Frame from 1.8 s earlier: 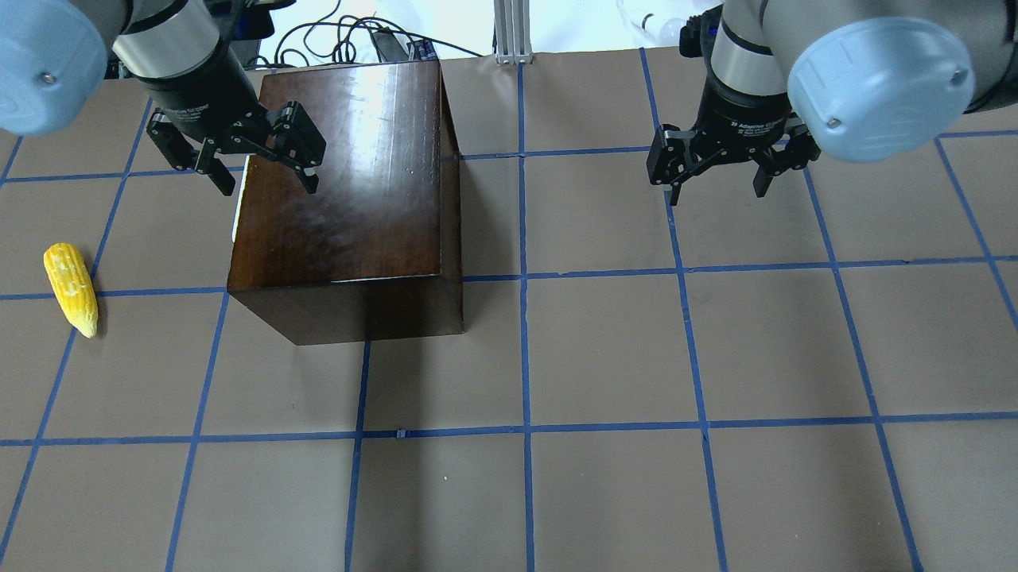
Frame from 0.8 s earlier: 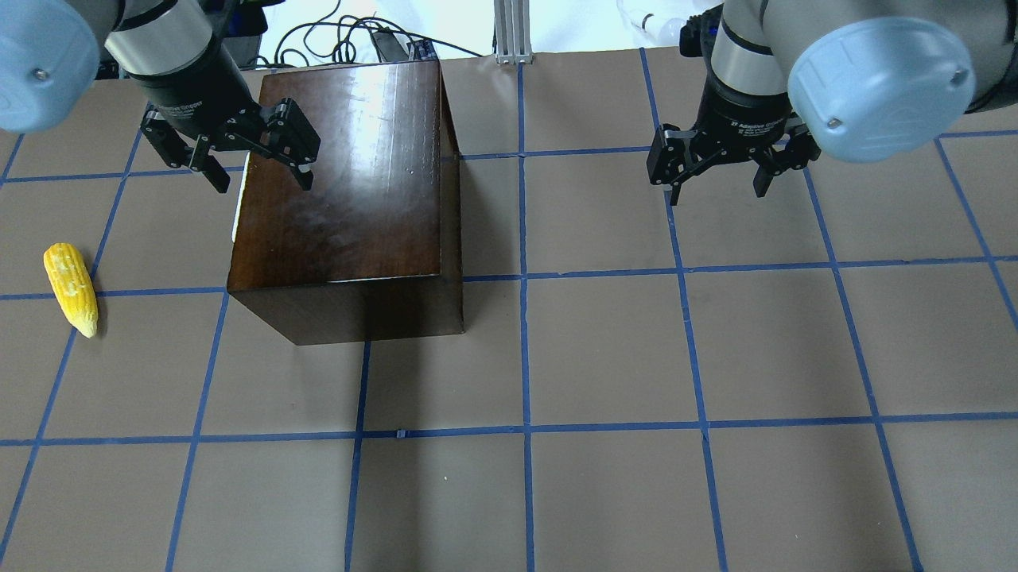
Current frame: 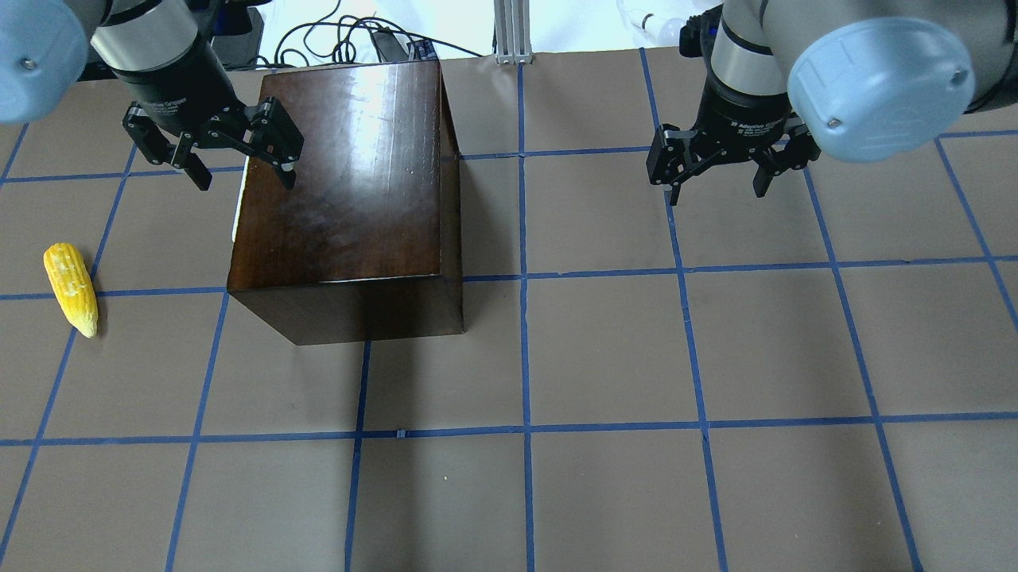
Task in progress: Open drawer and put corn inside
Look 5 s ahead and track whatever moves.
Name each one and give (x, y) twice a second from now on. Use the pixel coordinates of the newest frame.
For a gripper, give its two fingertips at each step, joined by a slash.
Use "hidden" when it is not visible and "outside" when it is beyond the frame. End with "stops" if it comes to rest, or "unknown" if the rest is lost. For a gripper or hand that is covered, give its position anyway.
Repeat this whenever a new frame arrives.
robot's left gripper: (212, 185)/(289, 182) (210, 182)/(287, 179) (134, 161)/(210, 155) (86, 166)/(153, 163) (131, 185)/(187, 182) (171, 192)/(220, 185) (190, 200)/(235, 195) (204, 204)/(246, 198) stops

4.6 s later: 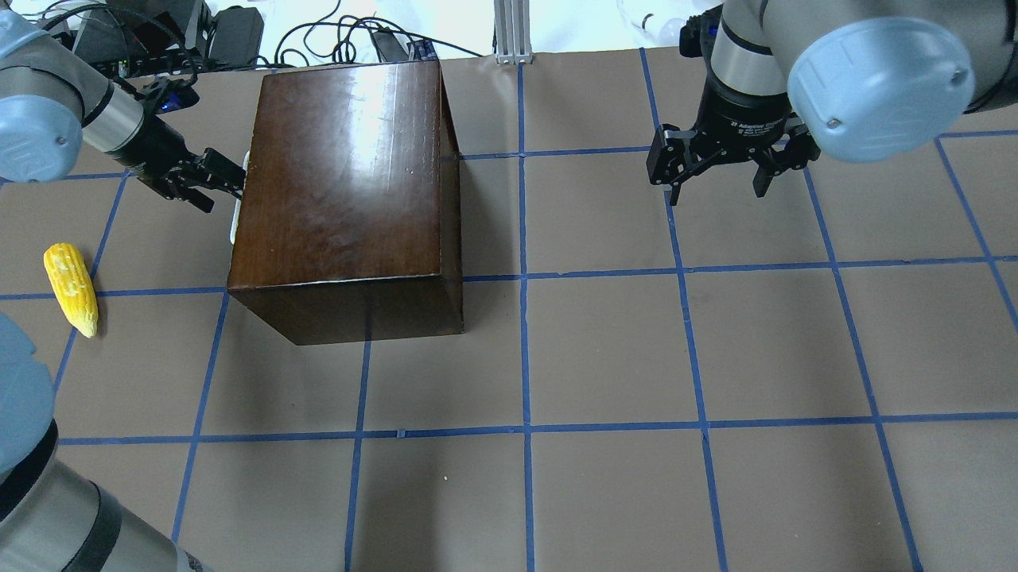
wooden drawer with dark front: (320, 205) (307, 206) (295, 206) (281, 207) (268, 208) (256, 209) (248, 210) (242, 211) stops
robot's left gripper: (213, 207)/(254, 201) (205, 207)/(245, 203) (187, 209)/(226, 205) (170, 212)/(208, 209) (157, 214)/(193, 213) (143, 211)/(179, 212) (134, 211)/(171, 213) (123, 212)/(159, 214) (59, 193)/(106, 191) (3, 216)/(57, 206) outside/(52, 240)

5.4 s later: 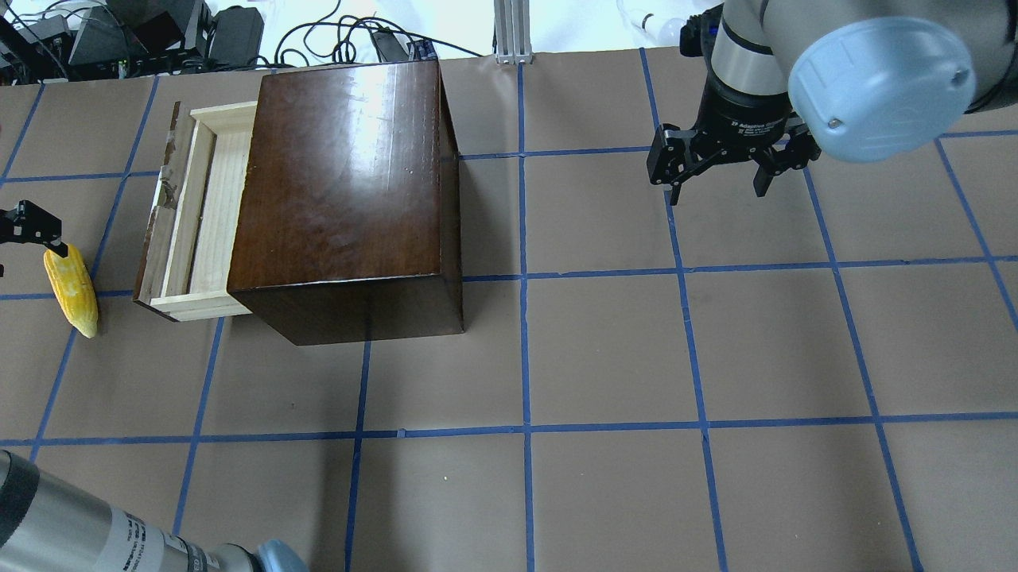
yellow corn cob: (72, 289) (72, 289) (72, 290) (72, 292) (64, 274) (44, 224) (55, 170) (135, 143) (182, 158) (207, 180) (216, 191)
robot's left gripper: (3, 271)/(62, 252) (24, 288)/(79, 264) (37, 293)/(90, 269) (55, 296)/(93, 278) (60, 285)/(78, 277) (37, 233)/(54, 229) (57, 156)/(73, 154) (138, 123)/(154, 123) (186, 160)/(201, 160) (208, 178)/(222, 177) (213, 187)/(231, 184)

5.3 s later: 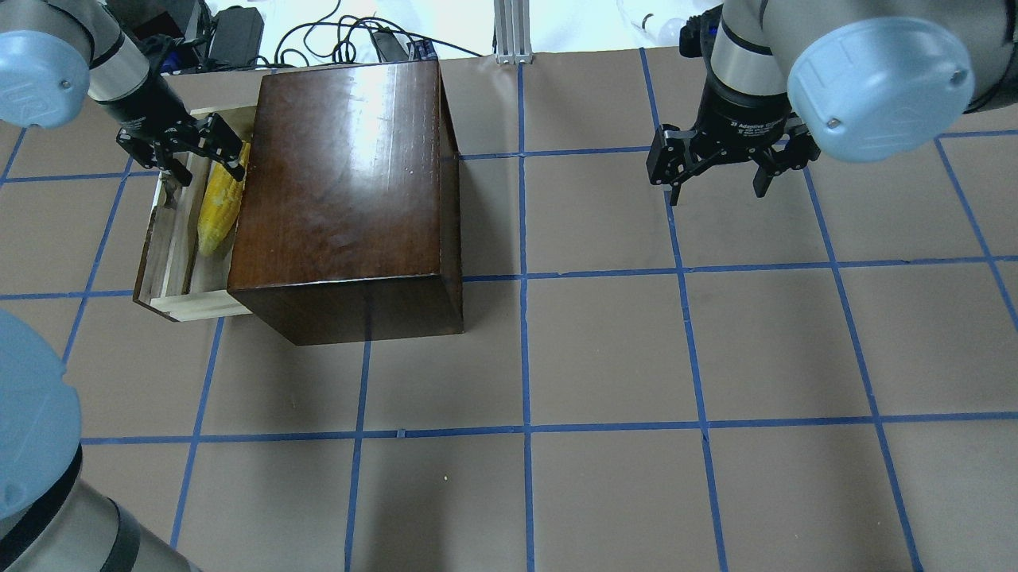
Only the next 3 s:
robot's left gripper: (194, 182)/(240, 177) (158, 154)/(218, 152) (150, 137)/(215, 140) (191, 144)/(262, 145) (224, 168)/(299, 164) (239, 198)/(316, 191) (244, 201)/(321, 194)

